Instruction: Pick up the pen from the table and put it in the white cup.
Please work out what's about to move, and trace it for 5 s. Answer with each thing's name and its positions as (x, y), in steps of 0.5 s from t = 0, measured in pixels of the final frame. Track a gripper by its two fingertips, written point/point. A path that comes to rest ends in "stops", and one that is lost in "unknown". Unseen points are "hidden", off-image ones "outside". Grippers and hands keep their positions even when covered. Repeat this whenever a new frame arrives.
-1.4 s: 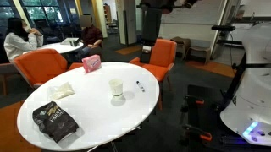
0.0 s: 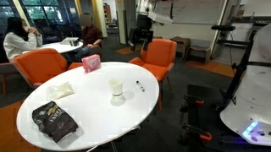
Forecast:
black and white marker pen: (141, 86) (141, 86) (141, 86) (141, 86) (141, 86) (141, 86) (140, 86) (131, 78) (118, 68) (115, 69) (115, 76)
gripper: (144, 50)/(133, 51) (142, 61)/(132, 63) (143, 67)/(133, 69) (144, 73)/(134, 76) (144, 79)/(136, 81) (144, 82)/(136, 84) (140, 84)/(138, 85) (131, 77)/(129, 78) (114, 59)/(112, 59) (110, 65)/(107, 66) (108, 70)/(106, 72)

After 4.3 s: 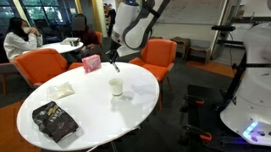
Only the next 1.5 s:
black and white marker pen: (115, 66) (115, 73) (114, 79) (114, 85)
gripper: (113, 61)/(111, 62) (108, 67)/(106, 68) (109, 75)/(107, 76) (113, 75)/(110, 78)

